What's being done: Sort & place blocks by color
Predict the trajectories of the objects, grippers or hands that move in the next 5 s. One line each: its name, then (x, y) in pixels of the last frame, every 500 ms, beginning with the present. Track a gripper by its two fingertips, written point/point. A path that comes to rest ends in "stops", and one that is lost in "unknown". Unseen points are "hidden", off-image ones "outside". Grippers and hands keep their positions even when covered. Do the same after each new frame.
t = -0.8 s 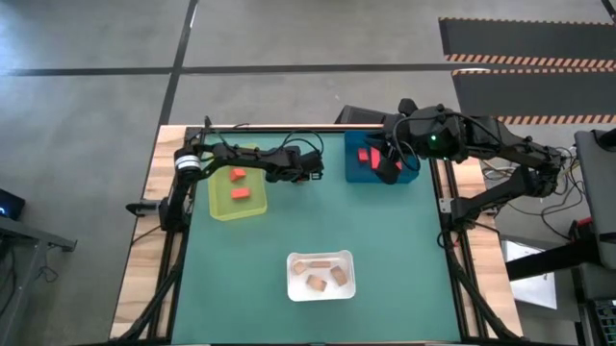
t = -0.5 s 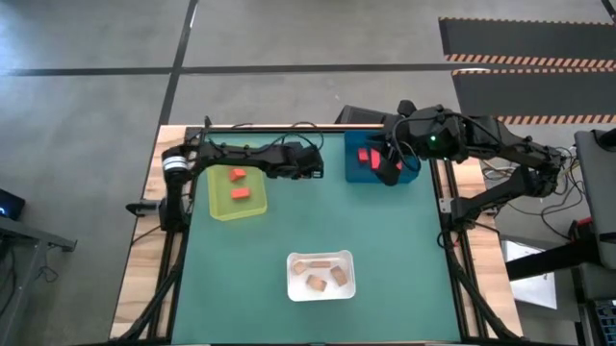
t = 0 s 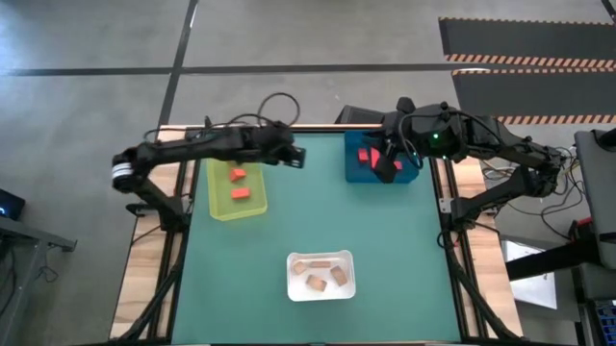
orange block: hidden (234, 177) (228, 186) (225, 190) hidden hidden hidden (224, 191) stops
robot's left gripper: (289, 153)/(295, 154) (234, 165)/(242, 167) (219, 187)/(226, 188) (219, 188)/(227, 188) (221, 186)/(232, 187) (244, 180)/(254, 182) (252, 197)/(253, 201) (236, 201)/(236, 201) (225, 199)/(225, 199) (233, 206)/(233, 206) (243, 211)/(243, 211)
robot's right gripper: (361, 139)/(362, 135) (359, 137)/(361, 133) (359, 137)/(361, 134) (359, 137)/(361, 134) (359, 137)/(360, 134) (345, 162)/(345, 158) (344, 187)/(343, 184) (360, 175)/(360, 175) (372, 171)/(372, 171) (380, 174)/(380, 174) (394, 174)/(394, 174)

